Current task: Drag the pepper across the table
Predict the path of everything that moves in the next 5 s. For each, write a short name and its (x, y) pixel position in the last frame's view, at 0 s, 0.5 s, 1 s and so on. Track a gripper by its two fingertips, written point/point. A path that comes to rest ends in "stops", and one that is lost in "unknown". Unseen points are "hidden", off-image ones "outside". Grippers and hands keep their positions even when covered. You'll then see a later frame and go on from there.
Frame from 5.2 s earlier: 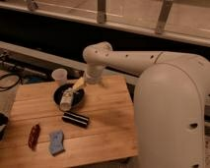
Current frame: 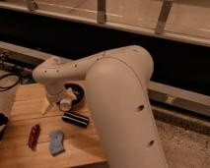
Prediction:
robot's right gripper: (49, 115)/(75, 100) (32, 118)/(59, 103) (32, 119)/(59, 104) (30, 121)/(57, 106) (29, 122)/(55, 105) (9, 124)/(38, 103) (14, 126)/(42, 106) (13, 128)/(42, 108) (12, 130)/(41, 110) (11, 131)/(41, 111) (10, 133)/(40, 113)

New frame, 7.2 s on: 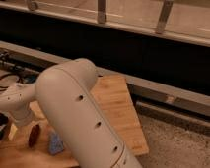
dark red pepper: (34, 136) (34, 136) (34, 136) (35, 137) (37, 139) (37, 140) (35, 141) (34, 142) (32, 143) (31, 144) (30, 144)
robot's right gripper: (14, 141)/(42, 121) (17, 143)/(44, 123) (21, 144)/(43, 129) (29, 138)/(38, 132) (32, 134)/(34, 133) (31, 136)/(33, 135) (29, 137)/(31, 136) (27, 138)/(29, 137) (26, 140)/(28, 138) (24, 141)/(26, 139) (24, 141)/(26, 140)

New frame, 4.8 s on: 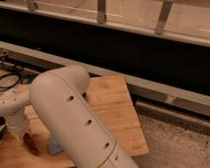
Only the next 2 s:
dark red pepper: (31, 144) (30, 145) (29, 145) (27, 146) (26, 147)
robot's right gripper: (24, 141)/(26, 139) (23, 142)/(25, 140) (22, 143)/(24, 141) (20, 144)/(22, 142) (18, 145)/(20, 143)

